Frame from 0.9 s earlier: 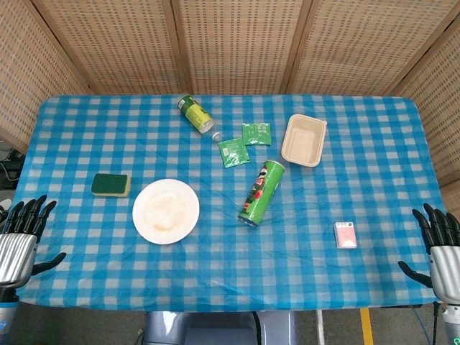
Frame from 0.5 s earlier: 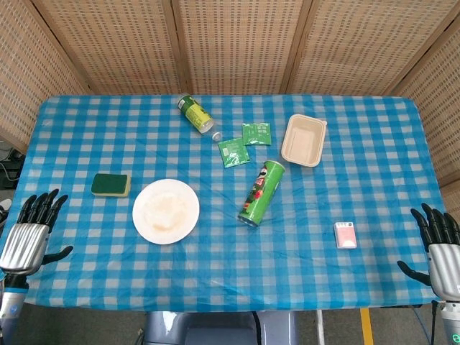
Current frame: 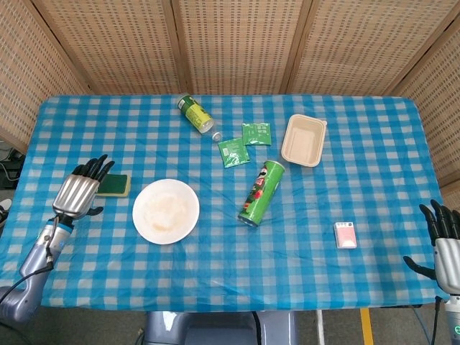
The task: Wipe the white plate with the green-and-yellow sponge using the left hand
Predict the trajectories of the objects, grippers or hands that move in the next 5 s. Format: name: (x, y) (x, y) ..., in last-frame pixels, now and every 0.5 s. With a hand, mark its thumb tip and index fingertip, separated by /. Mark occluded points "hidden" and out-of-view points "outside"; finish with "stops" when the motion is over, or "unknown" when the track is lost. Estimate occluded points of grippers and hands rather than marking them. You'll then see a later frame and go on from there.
green-and-yellow sponge: (111, 185) (111, 185) (111, 185) (113, 184) (133, 189) (163, 208) (173, 218) (167, 224) (165, 228) (159, 220) (155, 221)
left robot hand: (102, 208)/(114, 162) (116, 198)/(126, 161) (120, 196)/(128, 168) (124, 193)/(129, 171) (143, 196)/(146, 177) (170, 213)/(172, 193) (178, 221)/(179, 203) (173, 227)/(174, 209) (171, 230)/(172, 213) (164, 222)/(164, 204) (161, 222)/(161, 205)
right robot hand: (404, 258)/(420, 206) (408, 257)/(424, 206) (408, 256)/(424, 205) (407, 257)/(424, 205) (408, 257)/(425, 206) stops

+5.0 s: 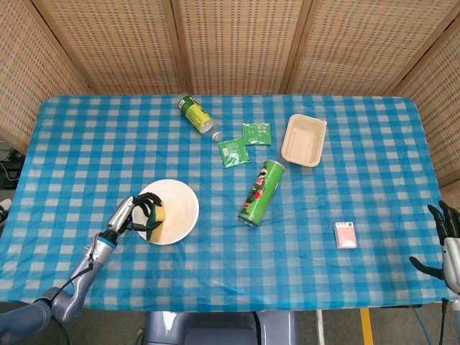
green-and-yellow sponge: (155, 221) (157, 226) (159, 223) (168, 223) (170, 227) (165, 219) (155, 214) (158, 220) (155, 214) (139, 198) (119, 183)
left robot hand: (161, 222)/(161, 206) (164, 226)/(164, 209) (165, 224)/(165, 207) (174, 224)/(174, 207) (178, 228)/(178, 211) (171, 220)/(170, 203) (162, 215)/(160, 198) (166, 222)/(166, 205) (161, 216)/(161, 199) (147, 200)/(147, 183) (127, 190)/(128, 158)

